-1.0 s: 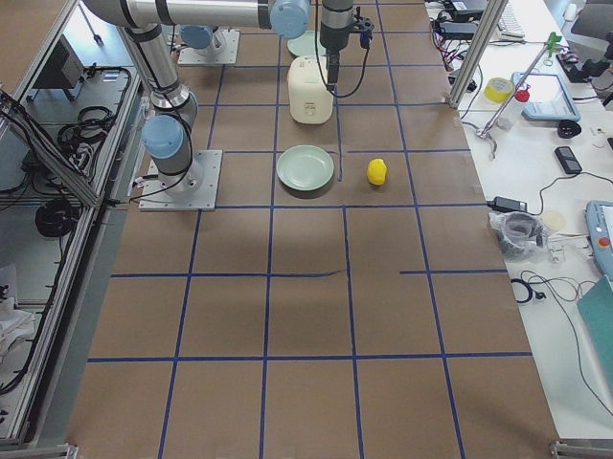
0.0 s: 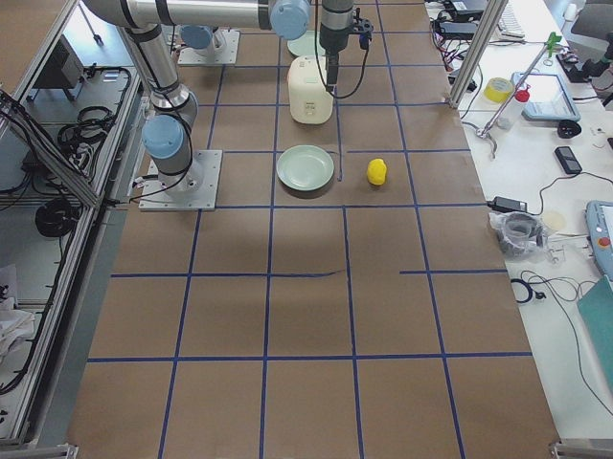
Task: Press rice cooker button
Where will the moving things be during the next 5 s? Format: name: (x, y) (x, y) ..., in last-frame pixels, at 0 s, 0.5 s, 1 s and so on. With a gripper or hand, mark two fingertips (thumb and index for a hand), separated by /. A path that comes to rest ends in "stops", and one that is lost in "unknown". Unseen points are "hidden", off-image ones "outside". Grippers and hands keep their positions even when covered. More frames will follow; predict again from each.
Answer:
robot gripper: (330, 90)/(330, 88) (330, 91)/(330, 89) (329, 87)/(329, 85) (327, 80)/(328, 79) (324, 75)/(326, 74) (320, 77)/(322, 76) (316, 80)/(318, 79) stops
human hand on the left: outside outside outside outside outside outside (49, 164)/(47, 172) (81, 89)/(79, 97) outside outside outside

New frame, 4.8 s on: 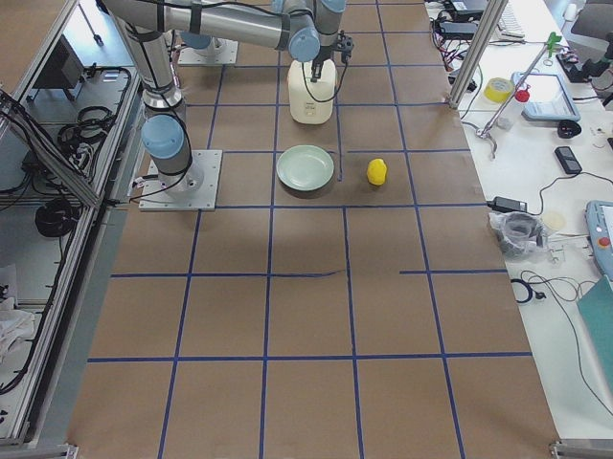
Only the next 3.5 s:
cream rice cooker lid: (311, 73) (311, 73) (311, 63) (311, 51) (311, 43) stops
robot gripper: (313, 82)/(315, 81) (313, 82)/(315, 81) (320, 77)/(322, 76) (327, 71)/(329, 70) (334, 72)/(336, 71) (340, 83)/(342, 81) (336, 84)/(337, 82) (333, 84)/(334, 82)

